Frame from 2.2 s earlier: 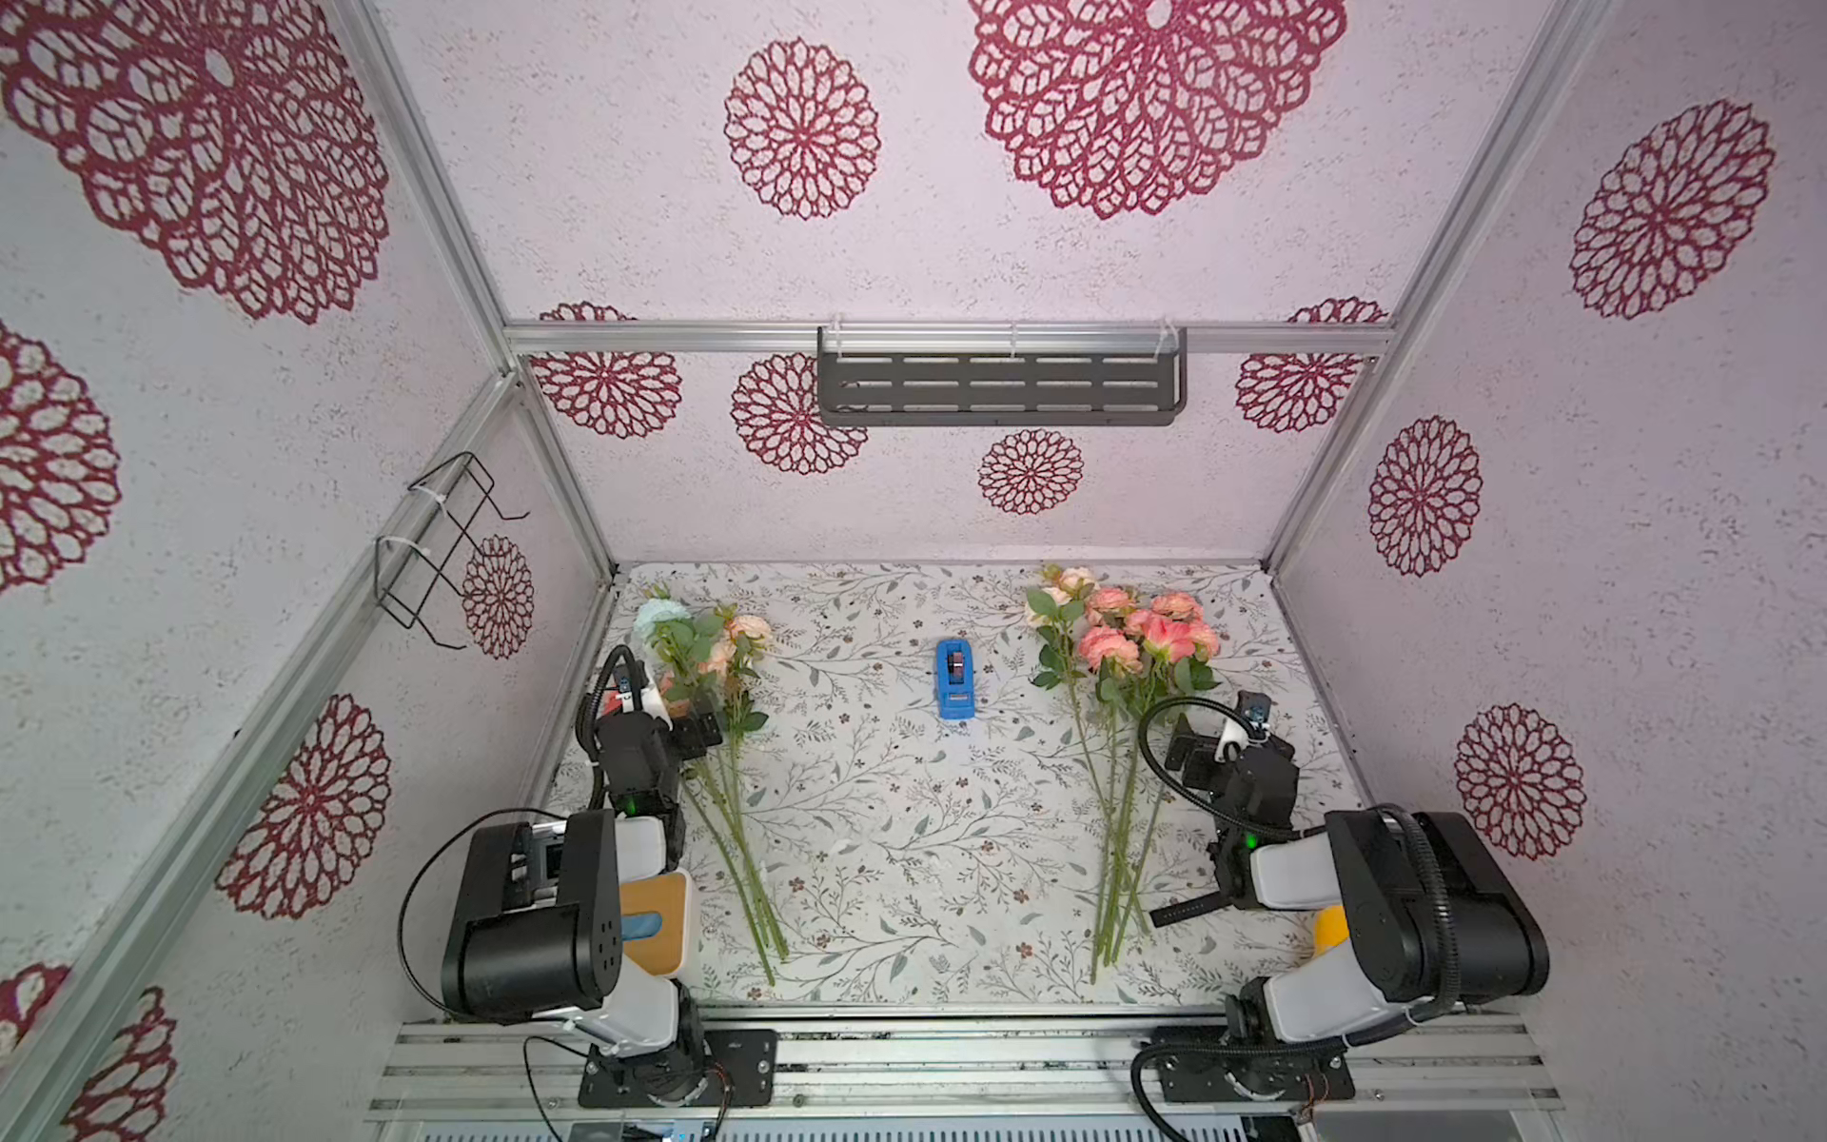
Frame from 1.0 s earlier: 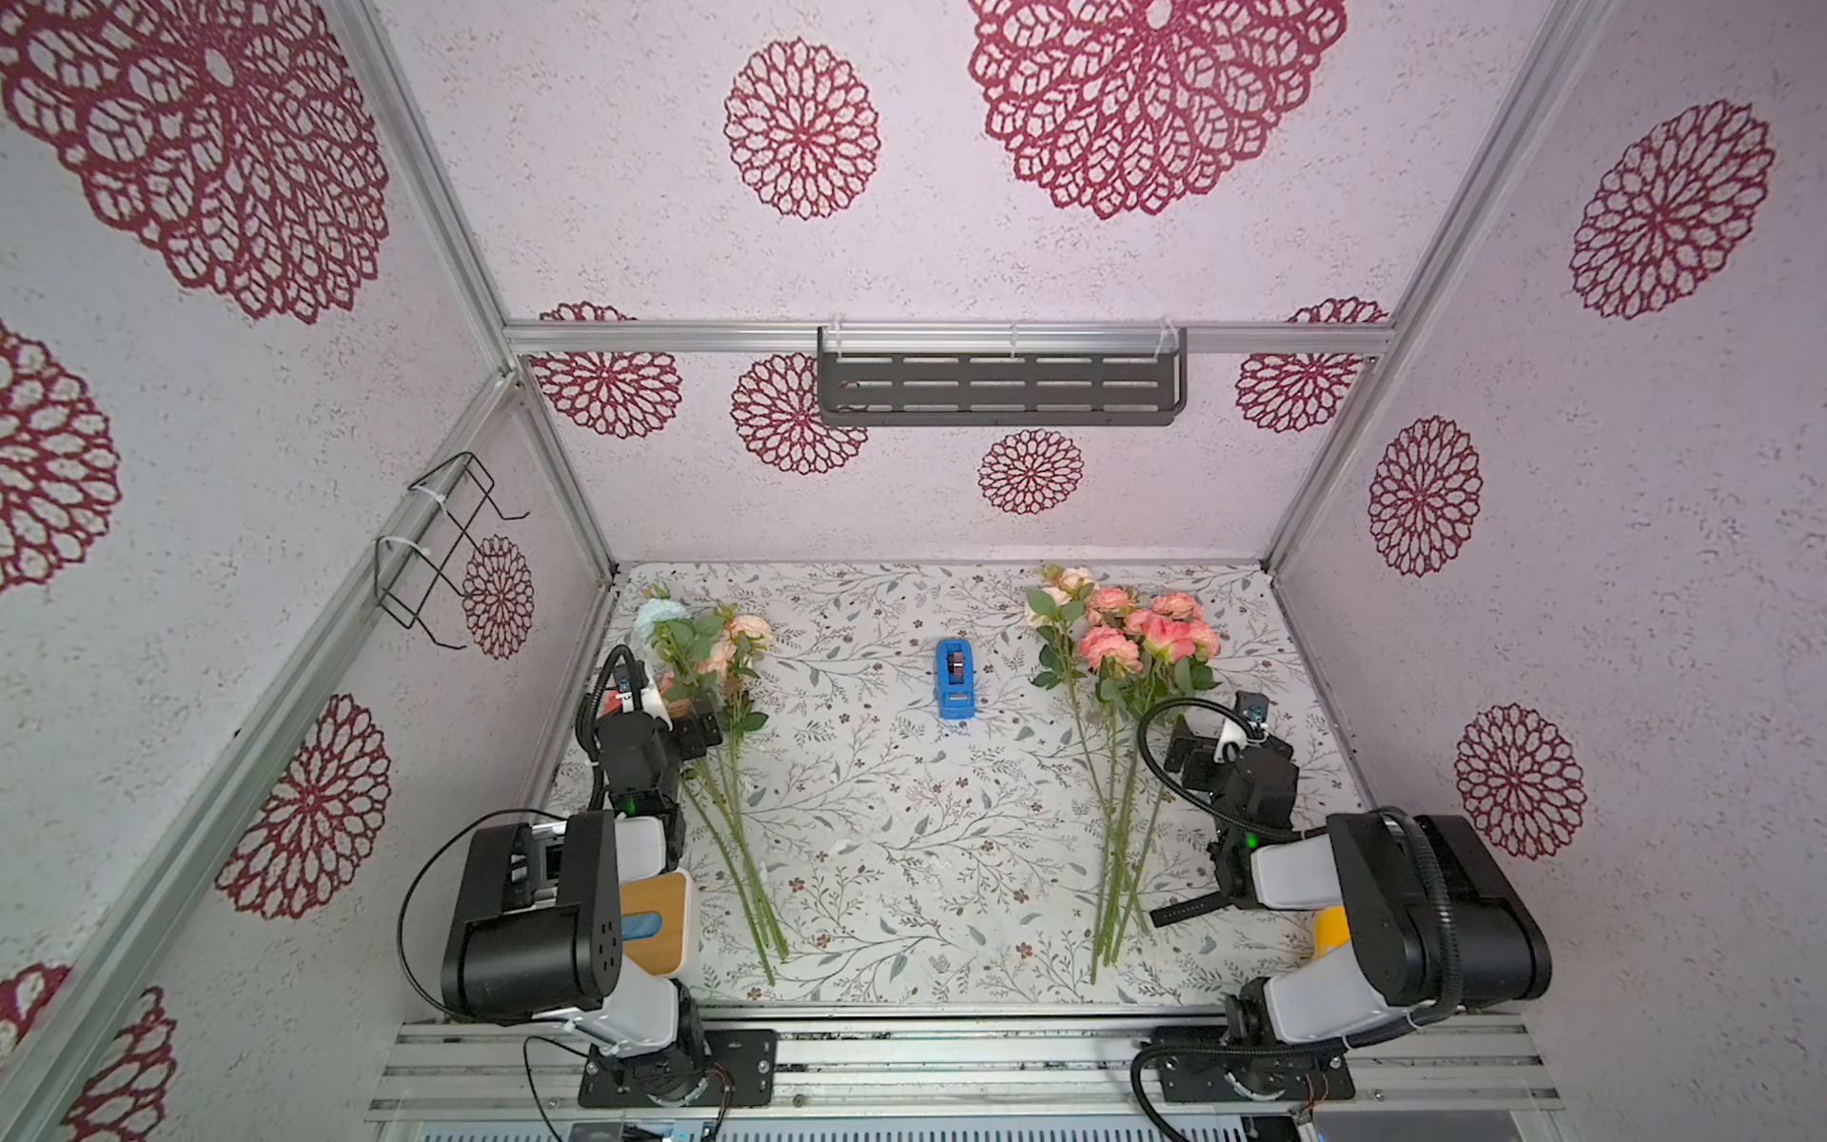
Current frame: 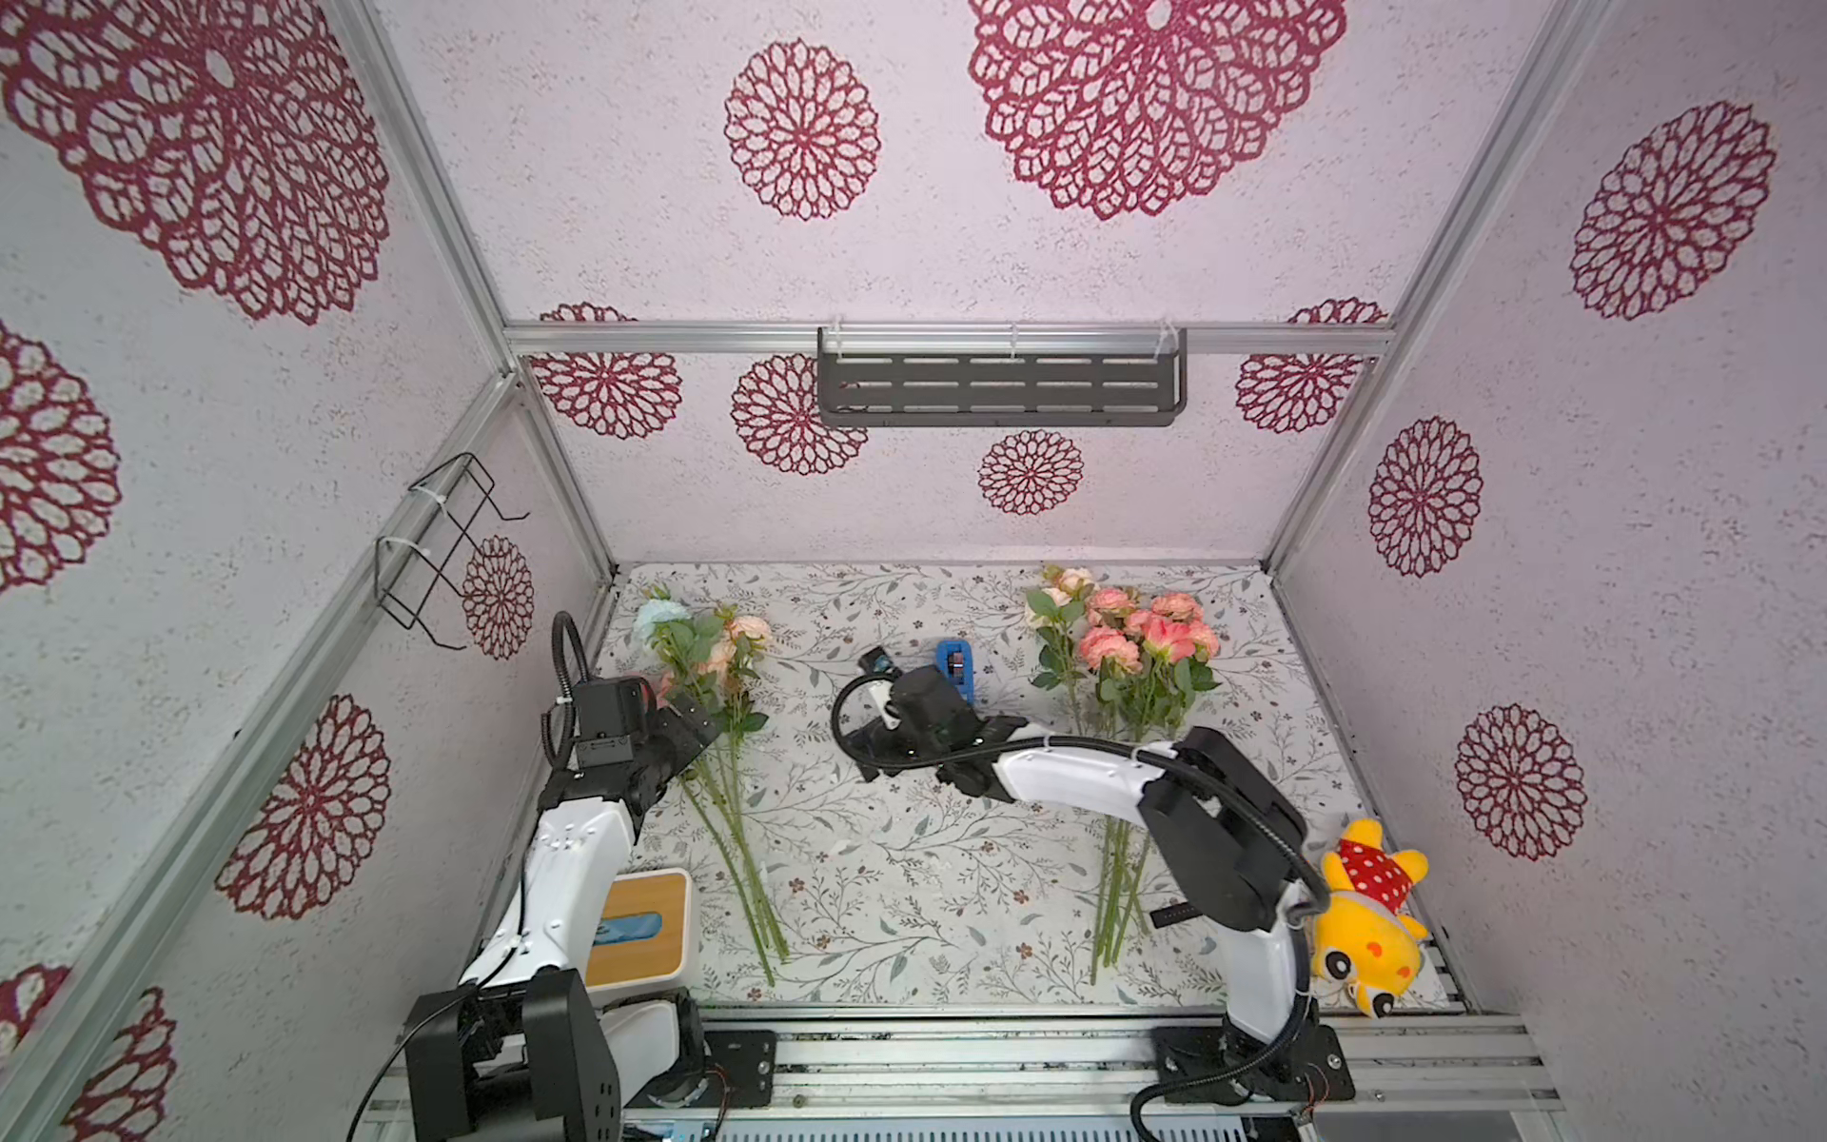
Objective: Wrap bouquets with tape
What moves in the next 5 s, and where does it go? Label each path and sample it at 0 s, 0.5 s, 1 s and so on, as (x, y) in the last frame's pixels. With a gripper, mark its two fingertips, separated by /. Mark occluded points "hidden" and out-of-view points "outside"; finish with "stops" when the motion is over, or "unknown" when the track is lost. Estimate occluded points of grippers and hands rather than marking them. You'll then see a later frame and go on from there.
mixed bouquet with pale blue and pink flowers: (711, 737) (711, 737) (711, 737) (711, 737) (718, 730) (726, 726) (754, 734) (783, 745) (801, 761) (788, 739) (788, 735)
robot's left gripper: (652, 765)/(704, 714) (641, 798)/(686, 745) (649, 797)/(688, 745) (678, 807)/(706, 760) (713, 782)/(732, 739) (723, 779)/(741, 736) (713, 775)/(732, 732) (713, 733)/(734, 694) (754, 693)/(778, 656) (771, 681)/(797, 644) (783, 673)/(810, 636)
robot's right gripper: (847, 739)/(901, 703) (727, 832)/(765, 774) (720, 848)/(754, 788) (724, 855)/(759, 793) (724, 848)/(761, 788) (758, 812)/(786, 775) (805, 795)/(811, 787) (871, 797)/(872, 794) (908, 812)/(909, 809) (887, 790)/(889, 787) (878, 771)/(897, 752)

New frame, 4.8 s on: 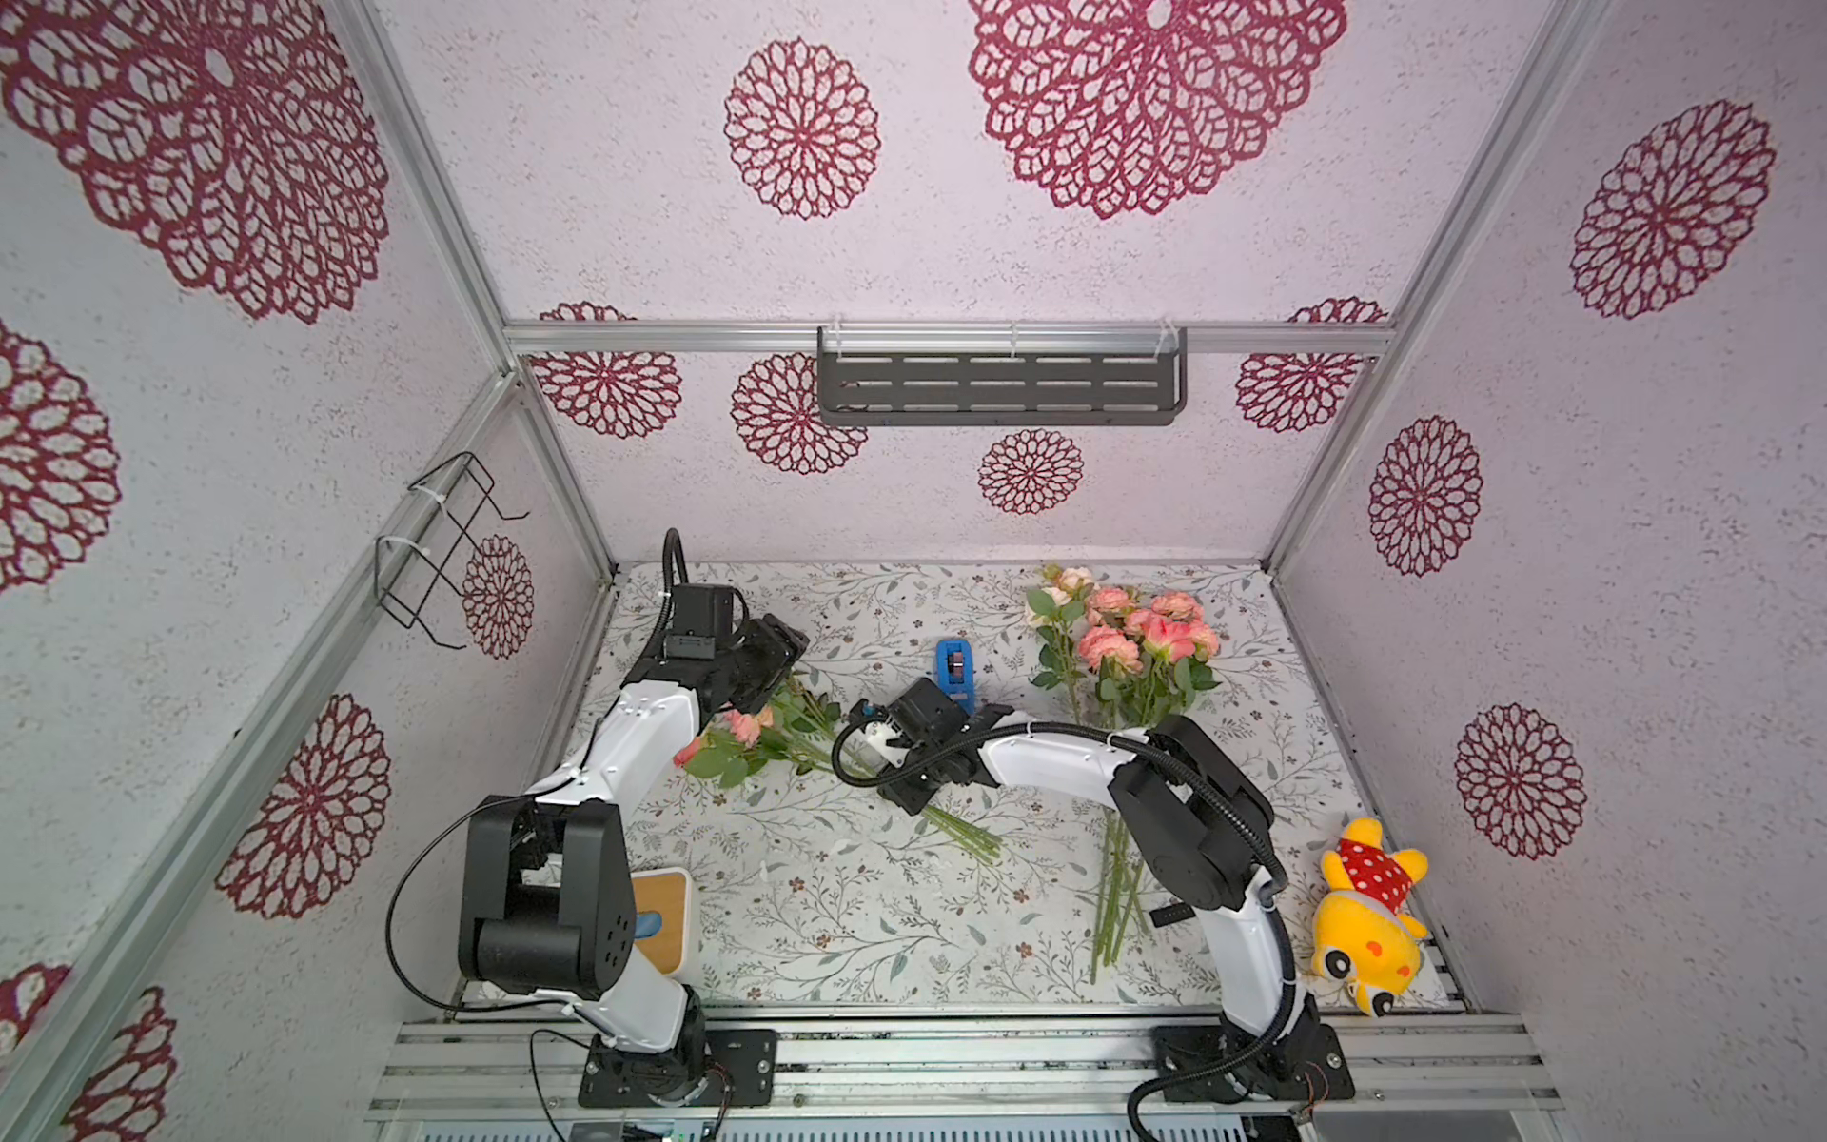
robot's left gripper: (781, 677)/(807, 640) (815, 655)/(845, 618) (889, 662)/(924, 633) (897, 678)/(929, 652) (918, 682)/(946, 661) (925, 690)/(948, 670) (921, 687)/(941, 668) (931, 695)/(946, 680) (934, 700)/(946, 688) stops
robot's right gripper: (883, 792)/(896, 777) (920, 695)/(950, 680) (942, 635)/(972, 630) (945, 642)/(968, 639) (953, 663)/(972, 665) (923, 703)/(944, 709) (940, 678)/(962, 683) (962, 699)/(978, 702) (964, 711)/(975, 713) stops

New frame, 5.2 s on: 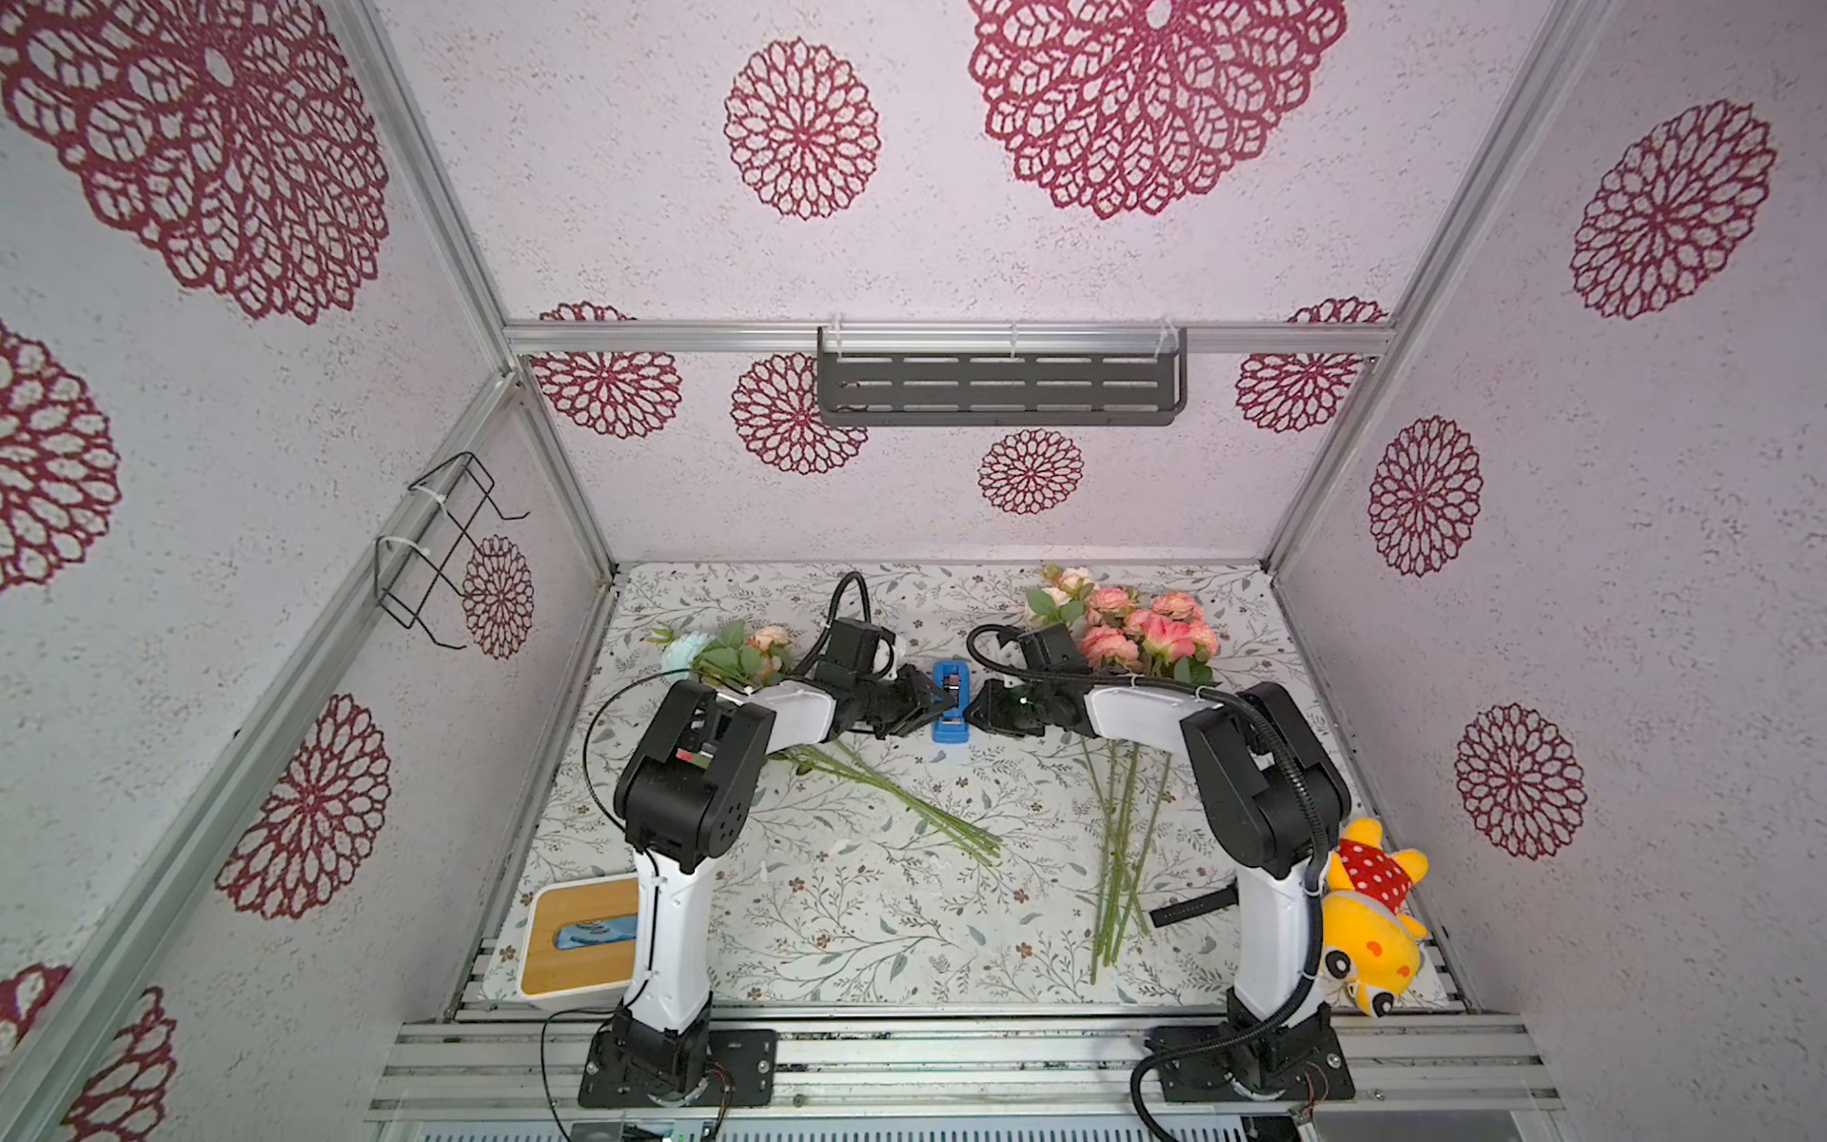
blue tape dispenser: (951, 699) (951, 699) (951, 699) (940, 707) (930, 714) (926, 713) (922, 711) (916, 714) (908, 715) stops
robot's left gripper: (943, 713)/(955, 704) (950, 709)/(960, 701) (957, 705)/(958, 705) (943, 715)/(944, 714) (932, 715)/(932, 715) (920, 734)/(921, 733) (911, 748)/(911, 748) (893, 779)/(894, 779) (883, 788)/(883, 787) stops
robot's right gripper: (963, 717)/(973, 719) (961, 716)/(969, 718) (961, 717)/(968, 718) (946, 732)/(951, 733) (938, 736)/(944, 738) (933, 737)/(938, 737) (933, 736)/(937, 737) (929, 735)/(933, 736) stops

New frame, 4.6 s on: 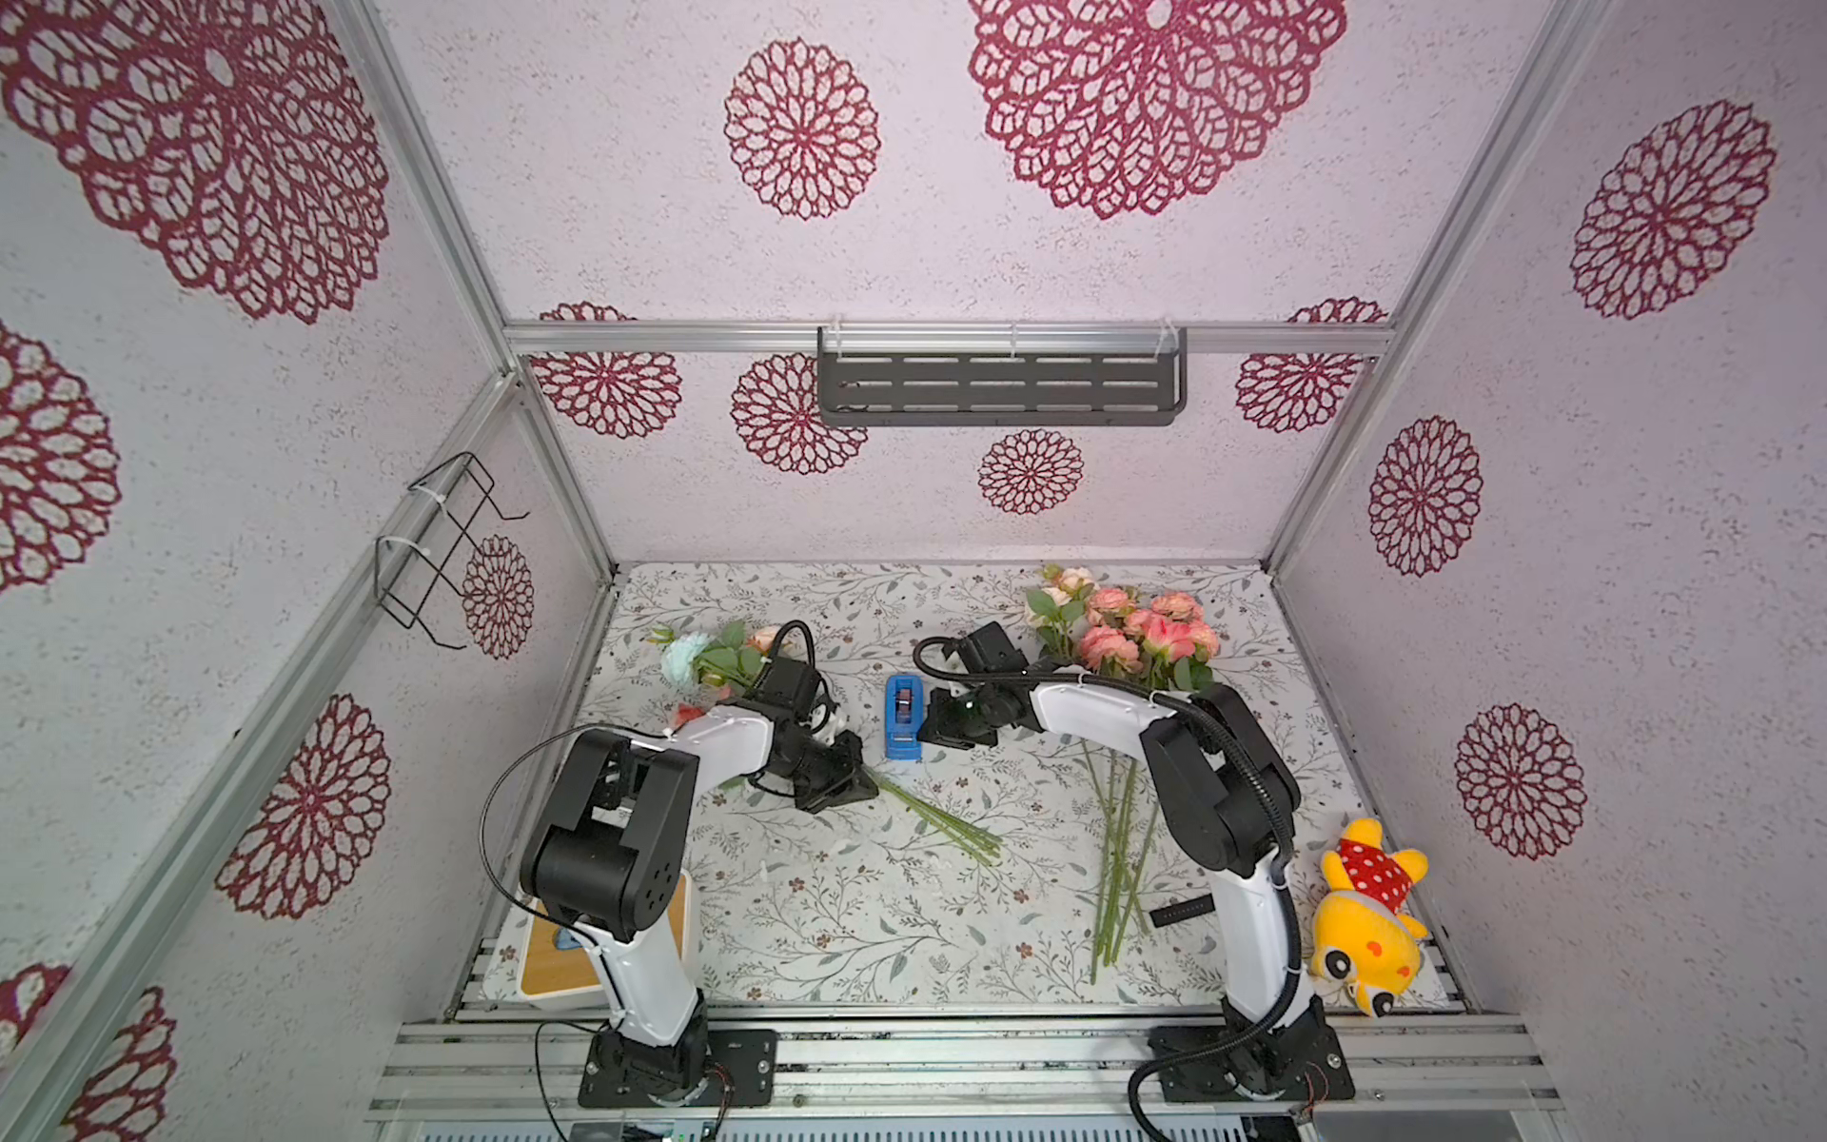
robot's left gripper: (877, 795)/(877, 795) (881, 800)/(882, 799) (875, 803)/(880, 800) (866, 813)/(883, 805) (838, 824)/(879, 806) (783, 761)/(832, 721) (796, 758)/(830, 705) (804, 753)/(837, 700) (805, 750)/(837, 697) (809, 762)/(837, 707) (813, 768)/(836, 711)
robot's right gripper: (918, 738)/(924, 739) (915, 739)/(924, 741) (914, 746)/(931, 747) (918, 745)/(941, 744) (916, 746)/(960, 733) (892, 743)/(938, 721) (864, 789)/(891, 767) (870, 790)/(890, 773) (875, 790)/(890, 777) stops

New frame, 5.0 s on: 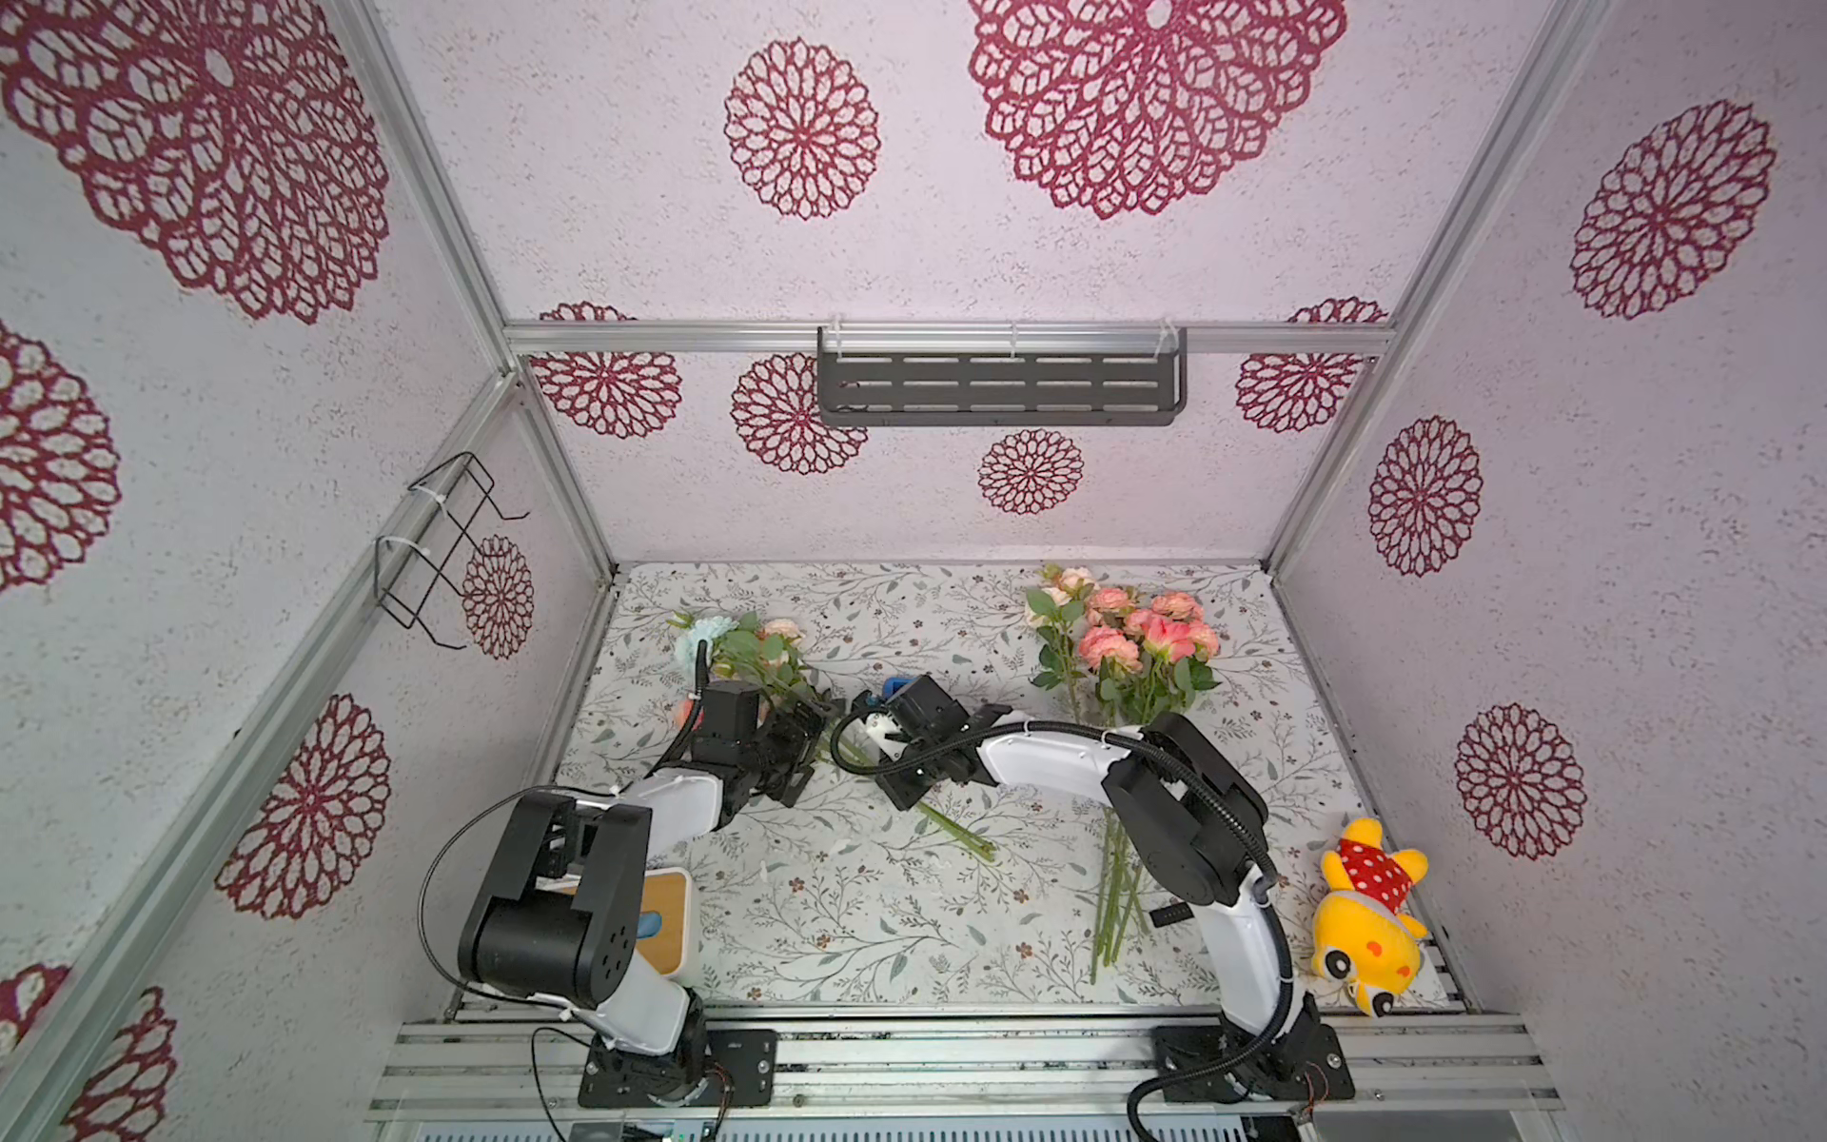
robot's left gripper: (814, 770)/(837, 713) (836, 767)/(855, 711) (856, 748)/(863, 711) (861, 743)/(862, 736) (862, 740)/(863, 734) (861, 740)/(862, 735) (856, 740)/(860, 718) (847, 765)/(850, 723) (874, 754)/(879, 717) (882, 738)/(884, 720) (884, 728)/(885, 725)

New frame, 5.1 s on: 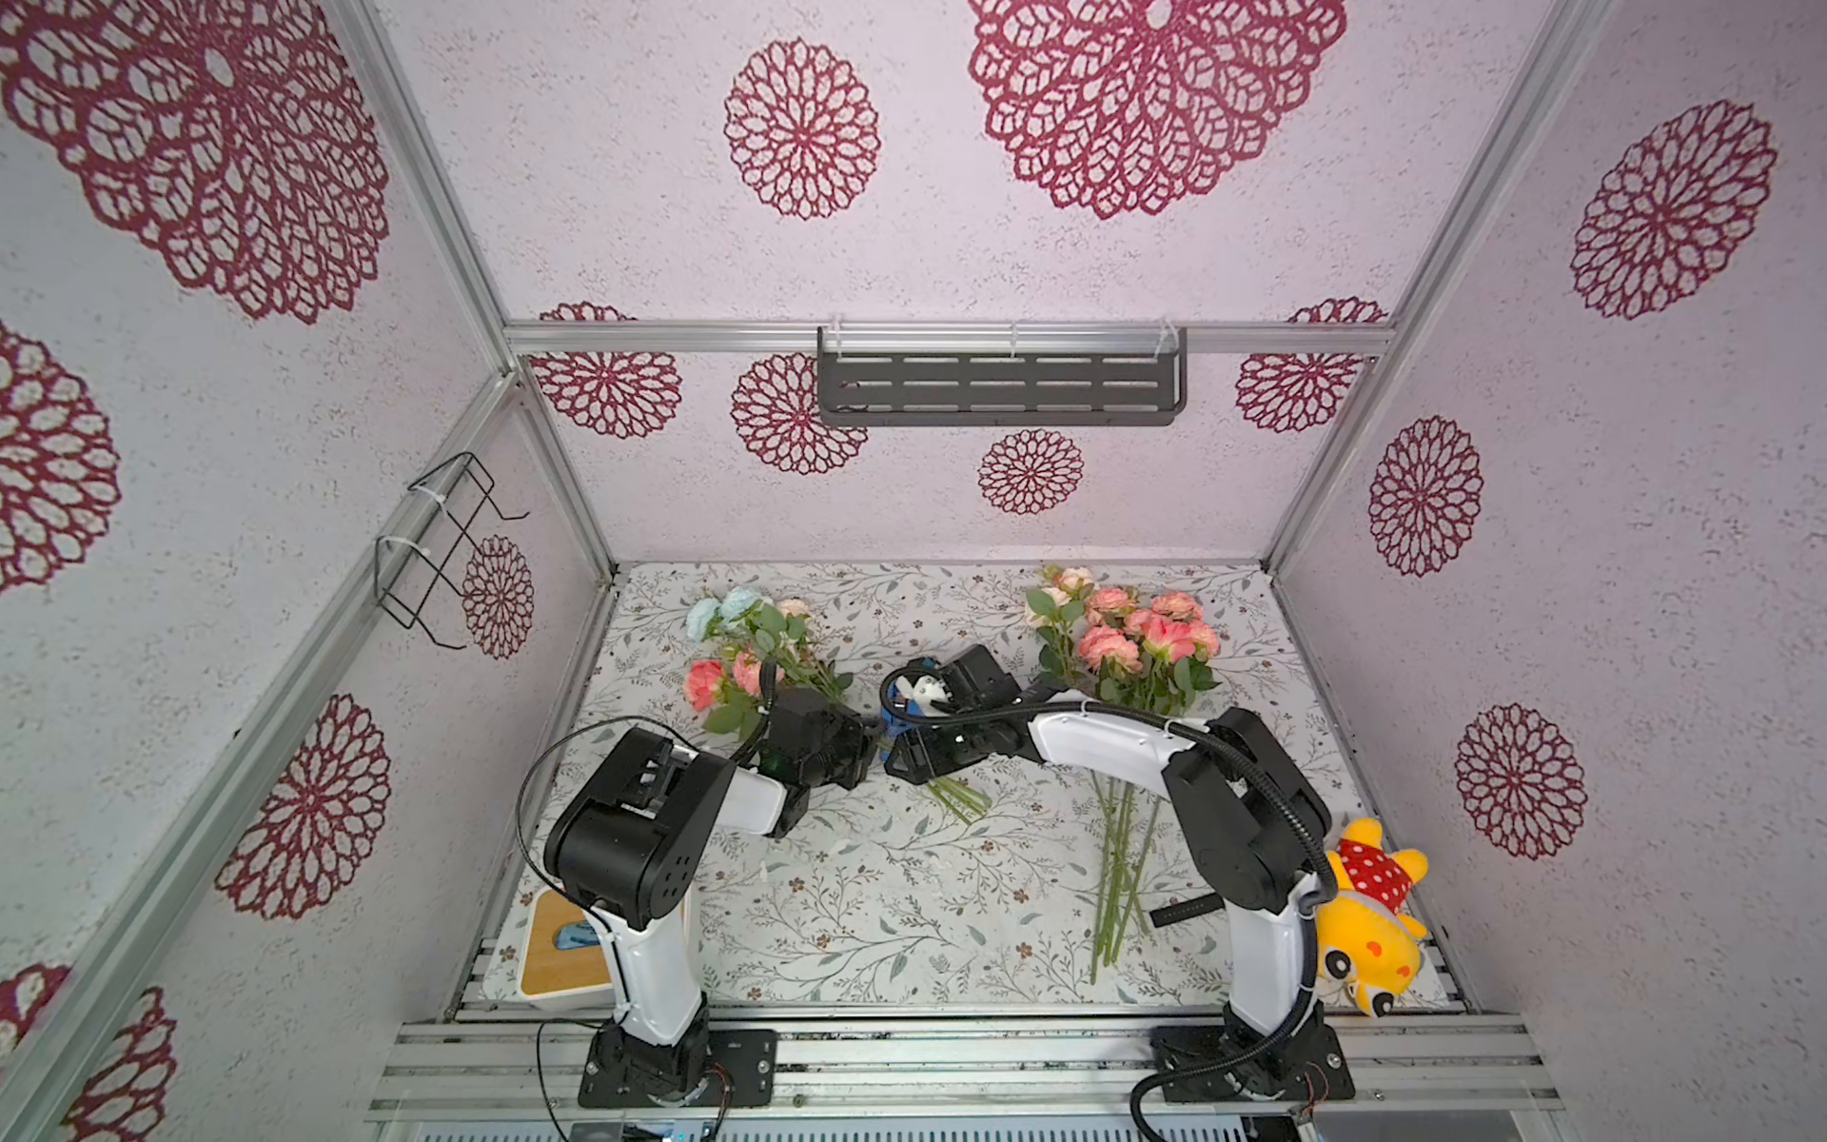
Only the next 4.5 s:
mixed bouquet with pale blue and pink flowers: (799, 699) (811, 677) (812, 671) (813, 666) (814, 667) (818, 661) stops
robot's left gripper: (884, 728)/(885, 725) (891, 703)/(892, 700) (896, 692)/(896, 689) (896, 690)/(897, 688) (896, 705)/(903, 684) (899, 699)/(900, 696) (906, 687)/(907, 684) (897, 704)/(905, 683) stops
robot's right gripper: (889, 767)/(923, 756) (909, 727)/(942, 735) (909, 729)/(919, 735) (907, 731)/(909, 731) (907, 739)/(910, 738) (904, 739)/(911, 735) (906, 741)/(916, 744) (912, 747)/(916, 745) (910, 753)/(914, 750) (905, 738)/(926, 738)

